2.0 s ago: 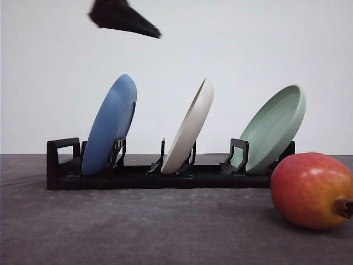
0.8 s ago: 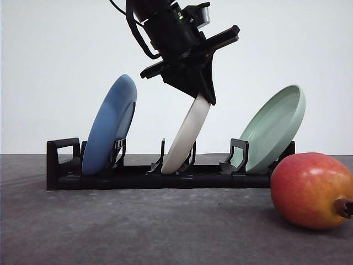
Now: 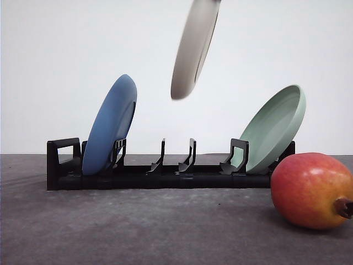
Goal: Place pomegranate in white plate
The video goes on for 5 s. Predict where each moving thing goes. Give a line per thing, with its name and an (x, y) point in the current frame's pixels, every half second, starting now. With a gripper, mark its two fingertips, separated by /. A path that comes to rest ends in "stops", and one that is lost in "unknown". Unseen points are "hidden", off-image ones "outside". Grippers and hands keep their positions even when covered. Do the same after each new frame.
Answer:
white plate: (196, 45) (158, 17) (141, 91) (123, 164) (109, 224) stops
red pomegranate: (313, 191) (313, 191) (313, 191) (313, 191) (313, 191) (313, 191) (313, 191) (312, 186) (281, 159) (166, 130) (151, 152)
robot's left gripper: (223, 0)/(223, 0) outside (142, 89)/(142, 89) (150, 258)/(150, 258) (147, 193)/(180, 246) (90, 12)/outside outside outside outside outside outside
robot's right gripper: outside outside outside outside outside (306, 31)/(340, 66) (281, 142)/(329, 164) (273, 208)/(319, 220) (252, 169)/(281, 177) (112, 159)/(148, 169) (85, 207)/(130, 213)

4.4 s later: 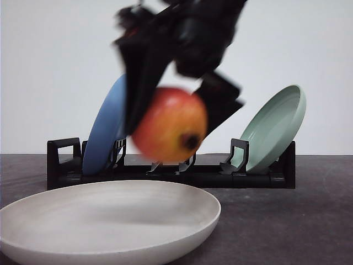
red pomegranate: (169, 125) (154, 148) (139, 170) (127, 188) (126, 187) (126, 187) (126, 188) (127, 189) stops
robot's right gripper: (134, 138)/(167, 150) (85, 204)/(129, 211) (73, 206)/(138, 214) (96, 59)/(152, 92) outside outside outside stops

